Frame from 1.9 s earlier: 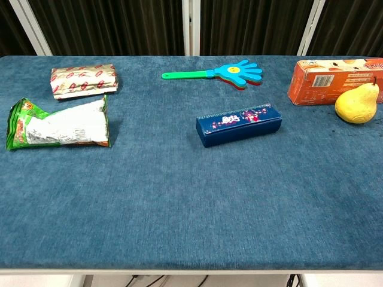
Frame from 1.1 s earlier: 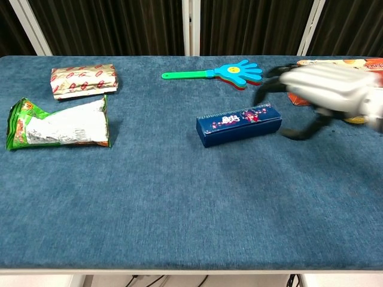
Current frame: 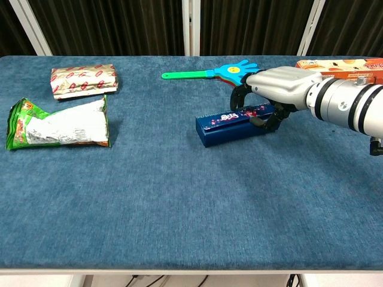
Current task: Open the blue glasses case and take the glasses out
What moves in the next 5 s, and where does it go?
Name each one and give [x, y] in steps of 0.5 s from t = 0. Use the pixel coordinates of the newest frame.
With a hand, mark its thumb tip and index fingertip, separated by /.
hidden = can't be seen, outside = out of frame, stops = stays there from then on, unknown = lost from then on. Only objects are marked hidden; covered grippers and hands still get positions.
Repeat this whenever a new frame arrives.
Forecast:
blue glasses case: [238, 125] [232, 123] [227, 123] [227, 123] [227, 123] [227, 123] [235, 128] [234, 146] [227, 157] [229, 158] [237, 165]
round wire-frame glasses: hidden [230, 125] [230, 126] [230, 126] [230, 126] [230, 126] [233, 130] [218, 139] [206, 147] [208, 147] [219, 149]
white five-fingered robot hand: [251, 120]/[233, 109] [235, 100]/[222, 101] [214, 103]/[201, 88] [236, 108]/[219, 100] [271, 108]/[255, 104] [280, 116]/[264, 113] [284, 139]/[267, 133] [249, 165]/[230, 158] [209, 145]/[193, 145] [201, 115]/[192, 123] [232, 114]/[225, 121]

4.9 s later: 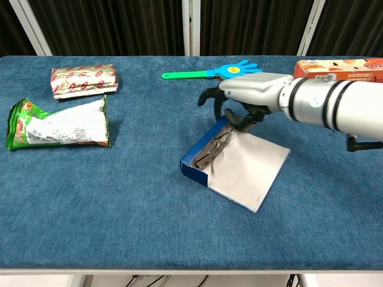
blue glasses case: [235, 163] [244, 172] [244, 172] [244, 172] [247, 171] [238, 153] [228, 125] [223, 117] [220, 113] [218, 119] [217, 124]
round wire-frame glasses: [215, 148] [232, 152] [232, 152] [232, 152] [233, 151] [223, 135] [215, 108] [217, 108] [229, 140] [231, 150] [231, 151]
white five-fingered robot hand: [226, 111]/[218, 120] [249, 127]/[240, 125] [238, 140]/[228, 131] [236, 140]/[227, 134] [235, 138]/[227, 133] [227, 123]/[220, 119] [220, 96]/[217, 90] [217, 87]/[214, 79] [216, 84]/[214, 76] [222, 104]/[211, 91] [229, 129]/[215, 115]

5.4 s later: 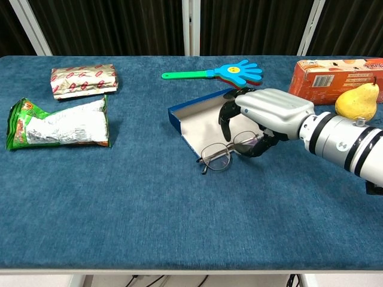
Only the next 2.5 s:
round wire-frame glasses: [231, 151] [231, 151] [222, 153] [192, 166] [167, 182] [167, 182]
white five-fingered robot hand: [235, 146]/[229, 141] [230, 147]/[224, 143] [222, 148]/[219, 147] [196, 159]/[180, 147] [221, 145]/[185, 102] outside

